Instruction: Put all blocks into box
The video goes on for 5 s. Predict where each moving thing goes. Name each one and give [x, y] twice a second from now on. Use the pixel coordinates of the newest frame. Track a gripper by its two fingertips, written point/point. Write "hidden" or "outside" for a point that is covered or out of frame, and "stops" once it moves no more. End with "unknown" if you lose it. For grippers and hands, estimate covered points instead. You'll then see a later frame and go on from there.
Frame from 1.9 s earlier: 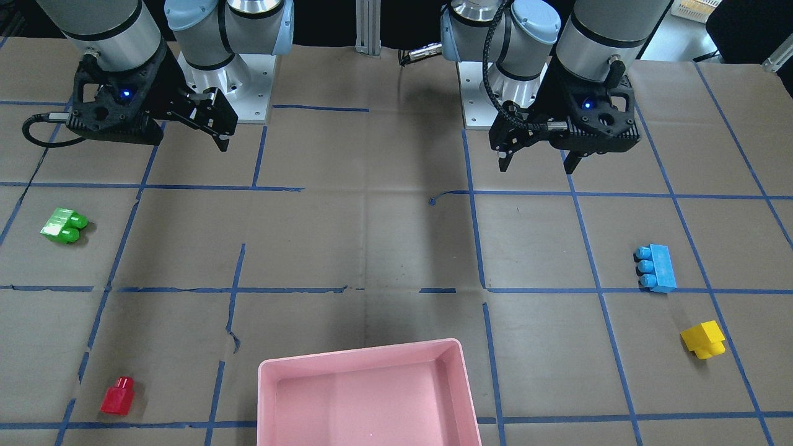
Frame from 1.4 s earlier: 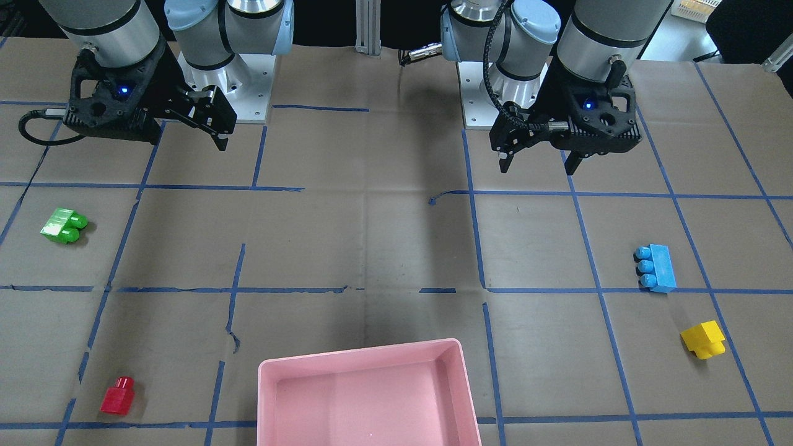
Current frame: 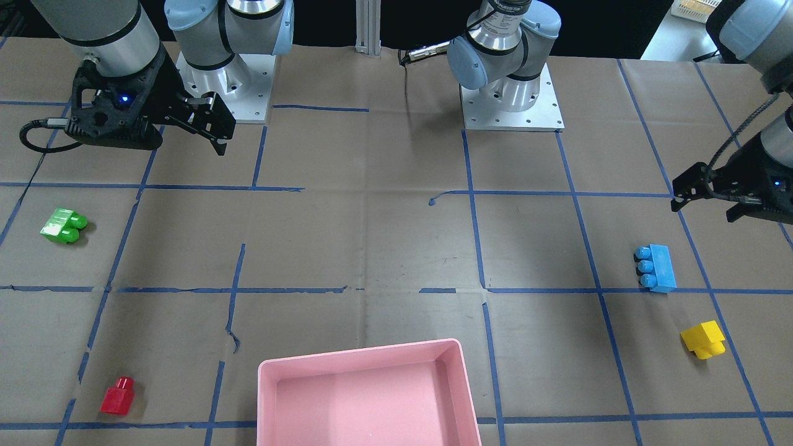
blue block: [654, 268] [655, 268] [655, 269] [659, 270] [665, 271] [666, 278] [645, 304] [567, 345] [476, 385] [442, 406] [426, 422]
green block: [64, 225] [64, 225] [64, 225] [64, 225] [64, 225] [64, 226] [62, 228] [62, 228] [62, 228] [42, 230] [16, 233]
robot's left gripper: [721, 218]/[671, 209] [714, 251]/[669, 240] [684, 274]/[643, 263] [671, 280]/[634, 269] [664, 280]/[639, 273] [679, 282]/[653, 276] [658, 308]/[630, 307] [582, 354]/[548, 354] [486, 399]/[448, 396] [456, 426]/[409, 422] [509, 425]/[452, 423]
robot's right gripper: [222, 153]/[161, 147] [189, 159]/[126, 157] [47, 164]/outside outside [38, 210]/outside [68, 228]/[22, 224] [84, 227]/[44, 221] [88, 227]/[48, 219] [85, 226]/[50, 218] [76, 222]/[49, 216] [36, 224]/[6, 218]

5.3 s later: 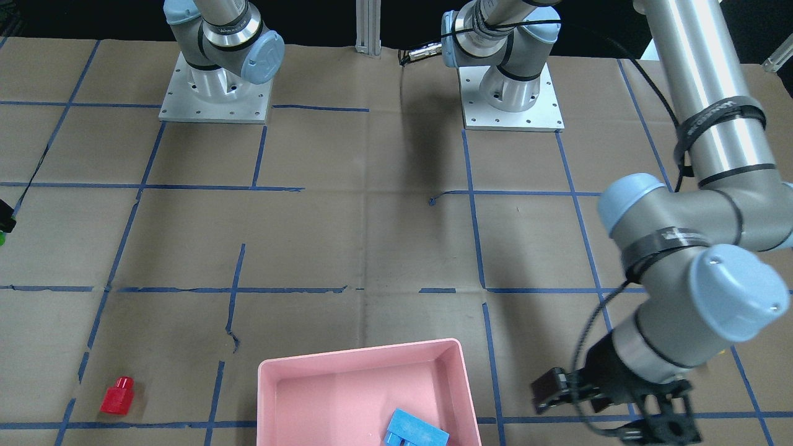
green block: [0, 235] [108, 279] [217, 322] [306, 380] [346, 416] [358, 432] stops
yellow block: hidden hidden [703, 339] [703, 340] [703, 340] [668, 353] [580, 379] [513, 383] [455, 381] [421, 380] [421, 380]
robot's left gripper: [586, 406]/[534, 408] [724, 348]/[680, 352] [736, 330]/[693, 330] [723, 334]/[685, 334] [713, 335]/[697, 336] [683, 339]/[665, 341] [586, 366]/[570, 373] [479, 402]/[460, 408] [464, 391]/[425, 400] [502, 328]/[448, 339] [542, 261]/[480, 261]
robot's right gripper: [12, 228]/outside [65, 258]/[22, 253] [231, 311]/[186, 313] [331, 378]/[292, 384] [357, 413]/[317, 421] [364, 397]/[303, 408] [255, 392]/[188, 395] [151, 392]/[90, 389] [150, 388]/[99, 381] [151, 385]/[105, 374] [142, 394]/[111, 386]

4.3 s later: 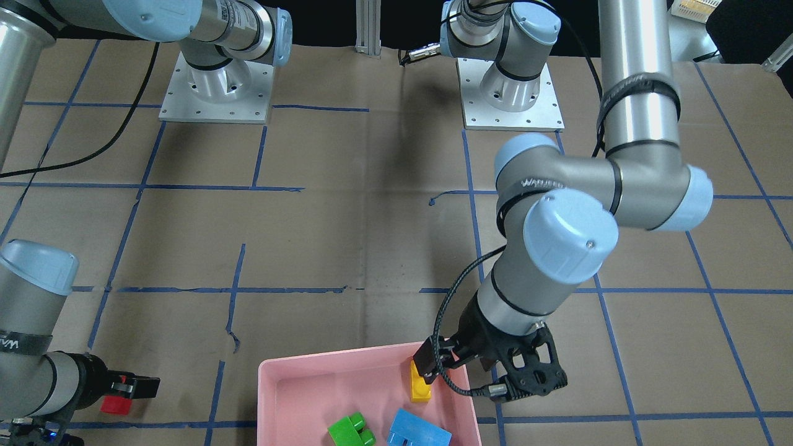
red block: [118, 396] [115, 398] [112, 400] [109, 401] [188, 408] [274, 415] [316, 412] [351, 406] [356, 402] [354, 399] [364, 389]
robot's left gripper: [485, 358]/[432, 370] [528, 287]/[469, 291] [556, 232]/[494, 230] [577, 193]/[518, 195] [583, 180]/[523, 183] stops
robot's right gripper: [154, 383]/[106, 373] [148, 389]/[107, 379] [134, 396]/[116, 392] [111, 401]/[92, 396] [123, 397]/[100, 392] [277, 401]/[253, 398] [348, 414]/[325, 412] [364, 402]/[314, 398] [364, 380]/[305, 386] [359, 390]/[306, 415] [338, 393]/[281, 415]

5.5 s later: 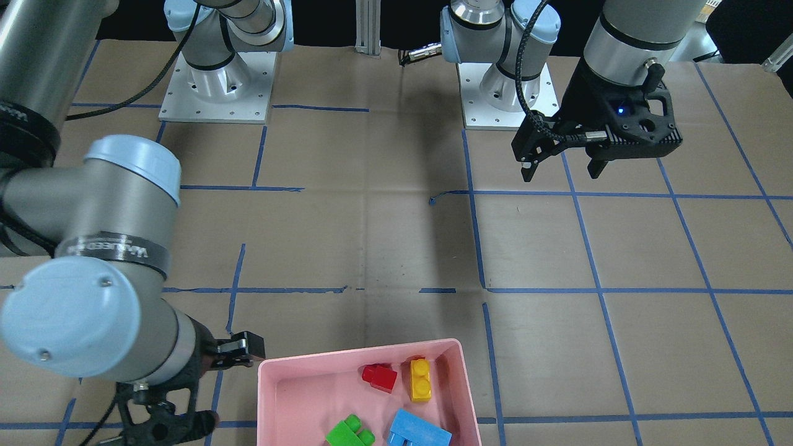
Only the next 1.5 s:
robot's right gripper: [250, 358]/[185, 371] [206, 264]/[139, 269] [214, 179]/[148, 176] [221, 169]/[155, 165]

